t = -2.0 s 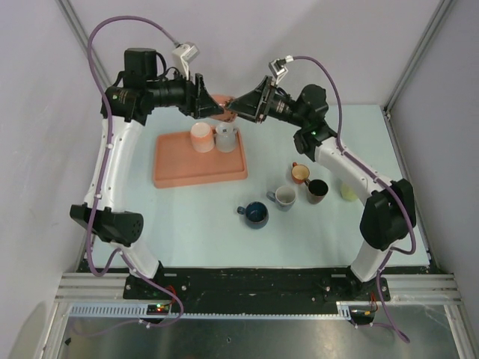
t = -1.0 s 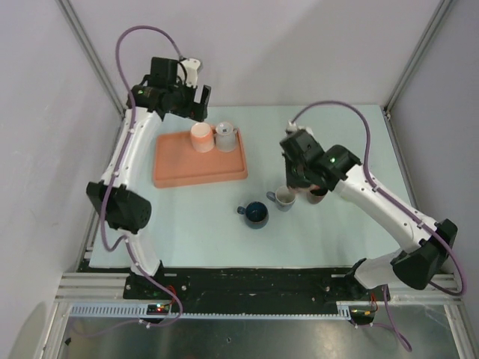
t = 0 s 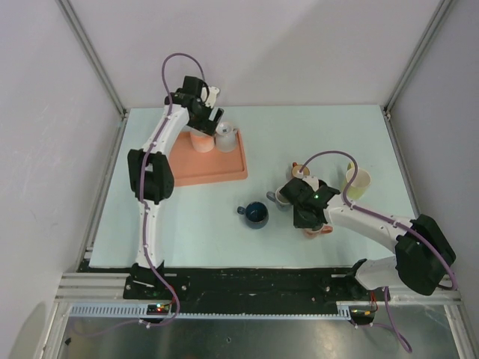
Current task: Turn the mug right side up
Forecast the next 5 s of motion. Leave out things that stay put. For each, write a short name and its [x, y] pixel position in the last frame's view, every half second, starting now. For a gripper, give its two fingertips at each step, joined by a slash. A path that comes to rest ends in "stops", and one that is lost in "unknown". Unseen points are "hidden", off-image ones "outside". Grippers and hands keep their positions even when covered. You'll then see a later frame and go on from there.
large pink mug: [202, 138] [202, 138] [185, 156] [182, 163] [183, 164] [182, 164] [191, 147] [214, 119] [224, 118] [227, 156] [255, 223]
robot's left gripper: [193, 126]/[213, 135] [194, 127]/[210, 136] [179, 140]/[194, 151] [176, 150]/[188, 167] [196, 144]/[203, 165] [198, 162]/[199, 166] [203, 144]/[204, 145] [222, 96]/[223, 98] [236, 100]/[237, 102] [212, 79]/[231, 94] [197, 103]/[218, 115]
robot's right gripper: [302, 225]/[303, 225] [292, 224]/[310, 225] [291, 211]/[312, 211] [290, 208]/[314, 208] [290, 207]/[316, 207] [290, 206]/[316, 207] [288, 196]/[314, 197] [246, 132]/[262, 134] [229, 115]/[232, 116] [222, 154]/[222, 154] [256, 230]/[256, 230]

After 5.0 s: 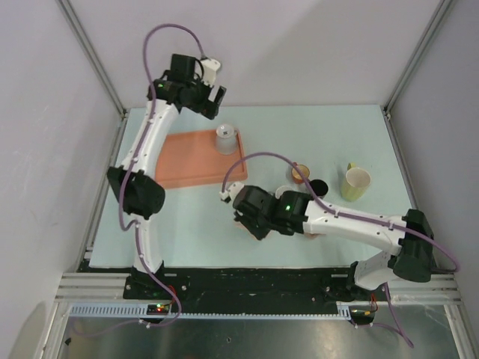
large pink mug: [254, 223] [268, 227] [274, 228] stops
pale grey mug: [227, 139] [227, 139] [227, 141] [228, 143] [228, 146] [230, 146] [230, 138] [233, 117] [240, 109] [256, 130] [313, 174]
robot's left gripper: [196, 101]/[217, 113] [211, 120]/[231, 131] [219, 121]/[238, 132] [222, 132]/[240, 142] [222, 139]/[235, 146] [224, 134]/[234, 145] [221, 130]/[227, 146] [225, 105]/[233, 122] [233, 101]/[240, 118] [224, 96]/[237, 118] [176, 122]/[199, 135]
robot's right gripper: [253, 229]/[253, 229] [265, 237]/[265, 237] [259, 241]/[276, 225] [261, 237]/[281, 220] [262, 223]/[285, 208] [270, 175]/[292, 176] [262, 122]/[282, 130] [243, 121]/[256, 127] [237, 111]/[241, 113] [247, 123]/[248, 123] [308, 173]/[310, 173]

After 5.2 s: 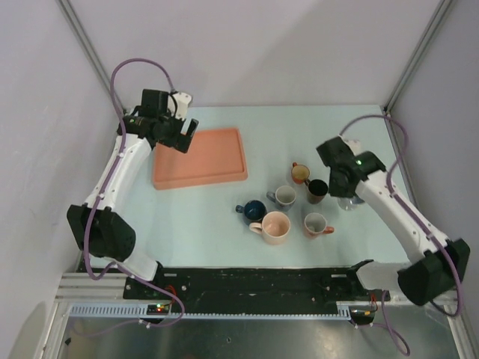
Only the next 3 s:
pale grey mug: [349, 196] [361, 226] stops
robot's left gripper: [163, 135]/[188, 145] [158, 146]/[183, 153] [154, 146]/[180, 152] [149, 150]/[176, 150] [130, 181]/[158, 178] [130, 196]/[156, 190] [127, 193]/[154, 186]
robot's right gripper: [341, 195]/[343, 195] [351, 225]/[352, 226] [341, 220]/[353, 226] [339, 193]/[365, 206] [338, 191]/[364, 199] [338, 197]/[364, 205] [338, 195]/[363, 204]

